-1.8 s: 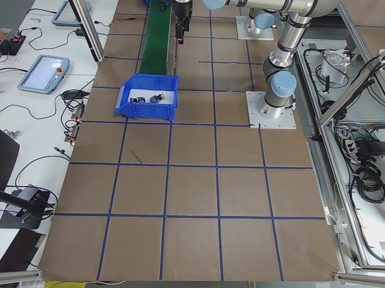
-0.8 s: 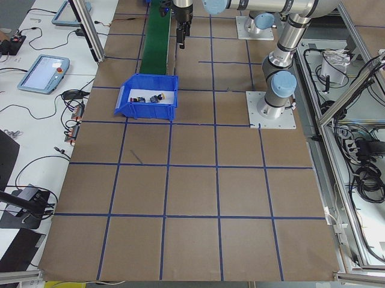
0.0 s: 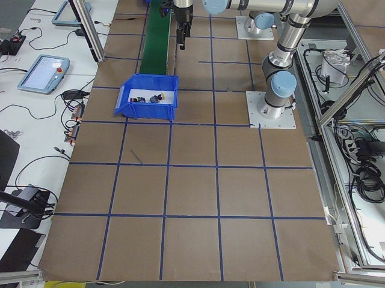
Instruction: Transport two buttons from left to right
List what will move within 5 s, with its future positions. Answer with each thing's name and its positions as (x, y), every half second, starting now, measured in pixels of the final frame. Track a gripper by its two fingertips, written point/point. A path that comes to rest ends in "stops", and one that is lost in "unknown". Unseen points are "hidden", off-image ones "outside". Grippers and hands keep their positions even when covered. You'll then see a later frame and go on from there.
robot's left gripper: (183, 50)/(187, 39) (182, 51)/(187, 39) (182, 51)/(187, 40) (181, 50)/(186, 39) (181, 50)/(186, 38) (182, 49)/(187, 38) (182, 49)/(187, 38) (181, 51)/(186, 40) (170, 59)/(175, 47) (152, 81)/(155, 67) (140, 92)/(143, 78)

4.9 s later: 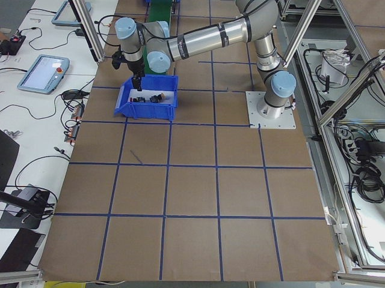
red-capped push button: (138, 100) (138, 100) (138, 100) (137, 99) (136, 98) (136, 96) (139, 76) (143, 57) (143, 50) (143, 51) (145, 54)
robot's left gripper: (141, 91)/(144, 78) (140, 95)/(142, 83) (142, 100)/(144, 90) (143, 103)/(145, 93) (143, 106)/(144, 97) (138, 99)/(139, 94) (141, 81)/(142, 77) (148, 57)/(149, 53) (148, 52)/(149, 48) (146, 53)/(146, 49) (148, 56)/(148, 52)

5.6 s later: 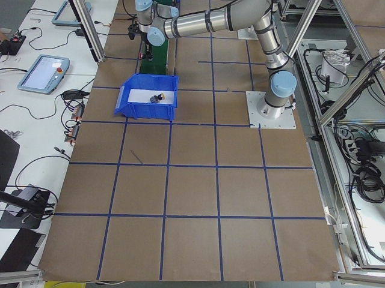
robot's left gripper: (150, 59)/(150, 55) (153, 60)/(153, 56) (154, 61)/(154, 53) (147, 63)/(147, 51) (147, 77)/(147, 64) (151, 84)/(152, 71) (153, 89)/(152, 77) (153, 96)/(152, 83) (154, 102)/(151, 89) (155, 102)/(152, 90) (158, 105)/(154, 93)
robot's right gripper: outside outside outside outside outside outside (184, 2)/outside (176, 17)/(174, 8) (164, 30)/(164, 21) (157, 42)/(157, 33) (156, 47)/(155, 38)

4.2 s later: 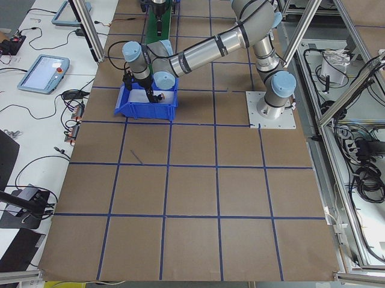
yellow-capped push button: (157, 98) (157, 98) (157, 98) (157, 97) (156, 95) (155, 88) (156, 73) (153, 59) (150, 46) (151, 49) (151, 52)
robot's left gripper: (154, 103)/(151, 90) (156, 104)/(153, 92) (158, 106)/(155, 94) (159, 107)/(156, 97) (156, 103)/(155, 98) (155, 96)/(153, 90) (155, 79)/(153, 73) (151, 57)/(151, 51) (149, 52)/(148, 47) (147, 55)/(147, 50) (150, 56)/(150, 51)
robot's right gripper: (160, 36)/(159, 27) (156, 45)/(156, 36) (156, 48)/(156, 39) (157, 50)/(156, 41) (158, 48)/(157, 44) (159, 36)/(158, 33) (161, 11)/(160, 7) outside outside outside outside

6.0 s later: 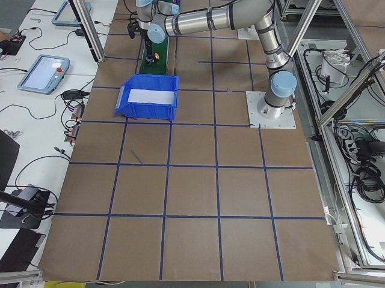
yellow-capped push button: (152, 58) (153, 57) (153, 55) (153, 53) (153, 52) (153, 51) (153, 49) (154, 48) (154, 46) stops
robot's left gripper: (150, 59)/(148, 48) (148, 59)/(149, 48) (156, 56)/(160, 47) (165, 48)/(170, 37) (170, 47)/(175, 37) (172, 42)/(176, 30) (172, 44)/(177, 33) (172, 46)/(176, 34) (173, 45)/(177, 34) (186, 48)/(189, 37) (190, 50)/(193, 39)

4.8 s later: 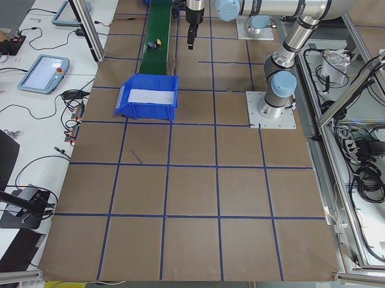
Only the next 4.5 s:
yellow-capped push button: (154, 44) (154, 42) (155, 41) (155, 40) (155, 38) (155, 37) (155, 36) (155, 34) stops
robot's right gripper: outside outside outside outside outside outside (167, 6)/outside (157, 22)/(154, 14) (153, 28)/(151, 20) (153, 34)/(151, 26)

